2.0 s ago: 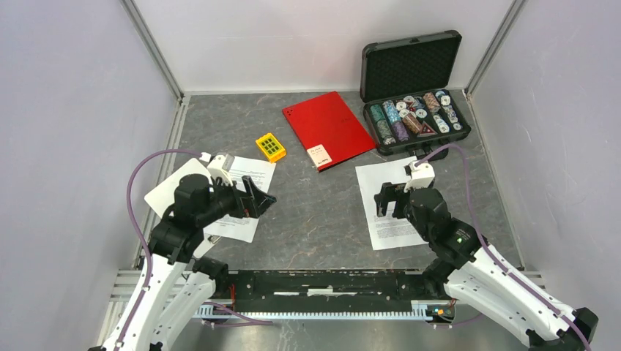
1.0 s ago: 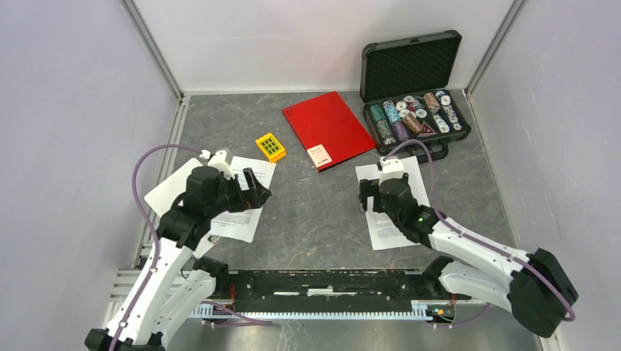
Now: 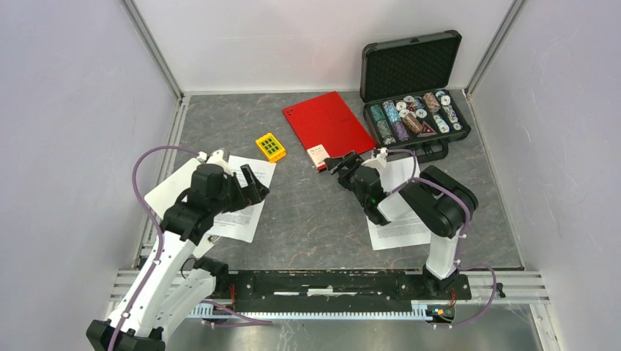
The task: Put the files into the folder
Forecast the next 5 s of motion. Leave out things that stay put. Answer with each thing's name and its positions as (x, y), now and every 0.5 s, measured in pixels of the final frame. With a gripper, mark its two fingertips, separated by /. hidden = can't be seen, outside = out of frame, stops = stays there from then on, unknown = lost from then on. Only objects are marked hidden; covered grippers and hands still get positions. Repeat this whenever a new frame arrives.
red folder with black interior: (329, 130) (329, 130) (328, 129) (327, 128) (325, 128) (324, 126) (328, 122) (338, 122) (345, 133) (342, 163) (338, 186)
robot's left gripper: (243, 197)/(267, 189) (243, 197)/(267, 189) (243, 197)/(267, 190) (243, 197)/(267, 189) (241, 196)/(265, 188) (240, 196)/(265, 188) (241, 196)/(265, 188) (241, 197)/(265, 189) (244, 196)/(269, 188) (255, 181)/(278, 173) (249, 180)/(273, 170)
robot's right gripper: (326, 159)/(338, 169) (324, 152)/(332, 164) (324, 150)/(329, 161) (329, 157)/(331, 159) (327, 154)/(332, 159) (325, 151)/(327, 156) (328, 146)/(328, 146) (339, 146)/(339, 146) (354, 165)/(354, 165) (346, 197)/(346, 197) (336, 226)/(336, 226)

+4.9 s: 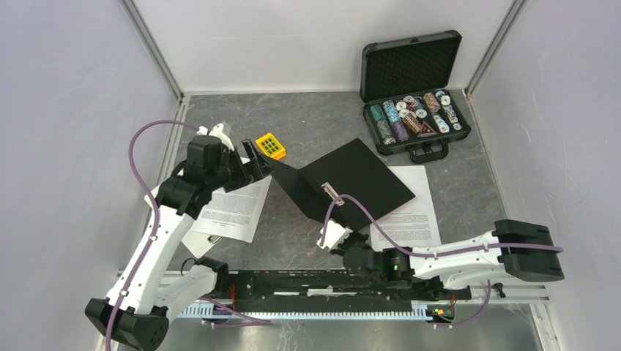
red folder with black interior: (339, 185) (335, 188) (332, 191) (326, 197) (321, 204) (316, 208) (300, 206) (291, 207) stops
printed white paper sheet: (402, 207) (402, 207) (402, 207) (402, 207) (402, 207) (402, 207) (400, 207) (389, 210) (383, 217) stops
robot's left gripper: (250, 177)/(274, 168) (253, 194)/(274, 183) (259, 194)/(278, 184) (264, 193)/(265, 192) (259, 194)/(259, 194) (253, 187)/(253, 187) (233, 176)/(233, 176) (219, 162)/(240, 159) (269, 182)/(283, 181) (329, 199)/(333, 199) (345, 203)/(348, 203)
robot's right gripper: (337, 224)/(337, 224) (330, 232)/(331, 231) (323, 238)/(327, 232) (310, 247)/(327, 222) (348, 196)/(371, 183) (362, 203)/(384, 195) (365, 219)/(384, 212) (356, 222)/(371, 214) (356, 227)/(372, 220) (388, 203)/(411, 204) (393, 204)/(415, 208)

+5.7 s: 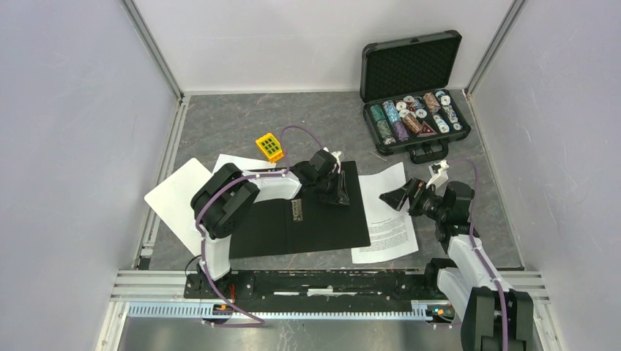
printed white paper sheet: (382, 213) (399, 197) (416, 181) (405, 178) (377, 185) (361, 205) (360, 225) stops
robot's left gripper: (346, 202)/(349, 202) (346, 202)/(350, 202) (337, 196)/(347, 196) (285, 198)/(298, 198) (281, 212)/(290, 211) (278, 211)/(288, 210) (265, 212)/(275, 208) (266, 218)/(273, 215) stops
robot's right gripper: (381, 196)/(394, 199) (392, 198)/(395, 199) (423, 174)/(423, 174) (407, 165)/(407, 165) (370, 182)/(370, 182) (370, 187)/(370, 187) (379, 208)/(387, 209) (358, 200)/(365, 198) (307, 213)/(312, 210) (293, 214)/(297, 211) (294, 218)/(298, 216)

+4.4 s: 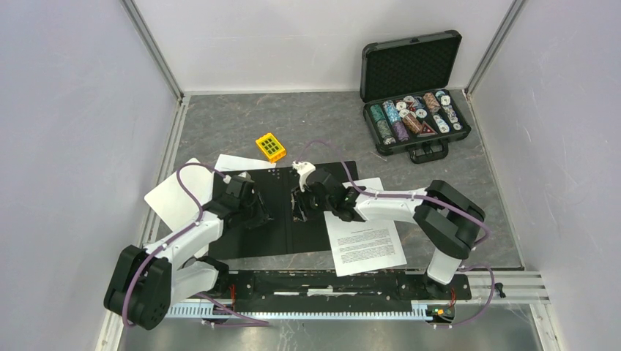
printed white paper sheet: (362, 226) (362, 226) (362, 226) (362, 226) (363, 226) (366, 226) (371, 226) stops
robot's left gripper: (266, 220)/(272, 217) (266, 220)/(272, 217) (266, 220)/(272, 217) (267, 219)/(273, 217) (269, 218)/(275, 215) (269, 218)/(274, 215) (267, 217)/(273, 214) (269, 216)/(271, 215) (278, 213)/(278, 213) stops
robot's right gripper: (293, 213)/(298, 210) (294, 218)/(298, 216) (293, 218)/(297, 215) (294, 216)/(297, 215) (298, 216)/(300, 215) (299, 216)/(300, 215) (305, 215)/(307, 214) stops

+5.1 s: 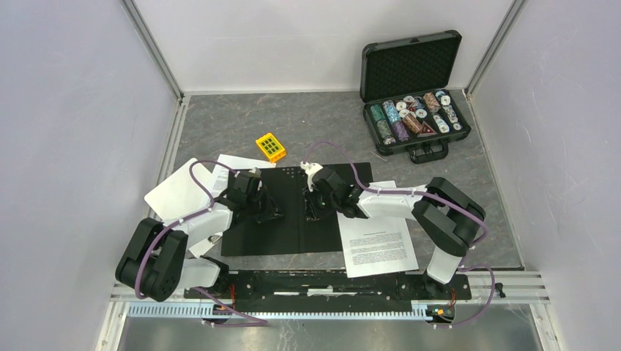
robot's left gripper: (281, 213)/(281, 213) (282, 211)/(282, 211) (282, 210)/(282, 210) (282, 210)/(282, 210) (282, 210)/(282, 210) (282, 210)/(282, 210) (282, 209)/(282, 209) (282, 208)/(282, 208) (282, 208)/(282, 208) (280, 208)/(284, 206) (269, 196)/(281, 191)
robot's right gripper: (307, 213)/(308, 213) (309, 213)/(310, 212) (318, 210)/(319, 209) (313, 214)/(316, 213) (305, 211)/(308, 209) (307, 213)/(308, 212) (308, 212)/(310, 211) (310, 213)/(311, 211) (306, 205)/(311, 201) (311, 202)/(322, 183) (307, 213)/(310, 192)

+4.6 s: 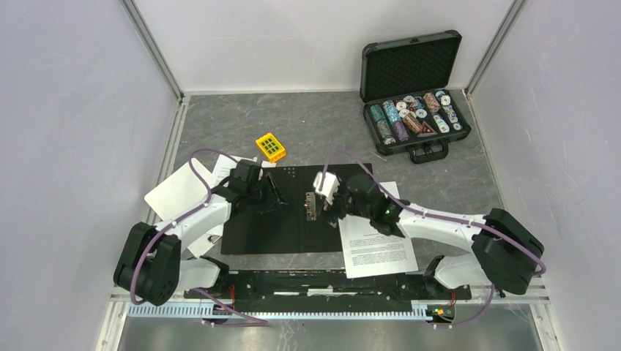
robot's left gripper: (280, 205)/(288, 201) (265, 195)/(278, 190) (254, 203)/(277, 197) (258, 205)/(282, 201) (259, 205)/(282, 201) (258, 204)/(282, 200) (258, 204)/(282, 200) (258, 204)/(282, 200) (280, 216)/(297, 215) (322, 231)/(330, 233) (339, 235)/(344, 236)
robot's right gripper: (315, 213)/(323, 192) (304, 211)/(307, 190) (299, 180)/(301, 171) (300, 190)/(303, 171) (301, 204)/(301, 189) (298, 186)/(299, 176) (299, 182)/(304, 166) (331, 187)/(348, 175) (376, 211)/(400, 208) (390, 219)/(414, 221) (380, 215)/(401, 217)

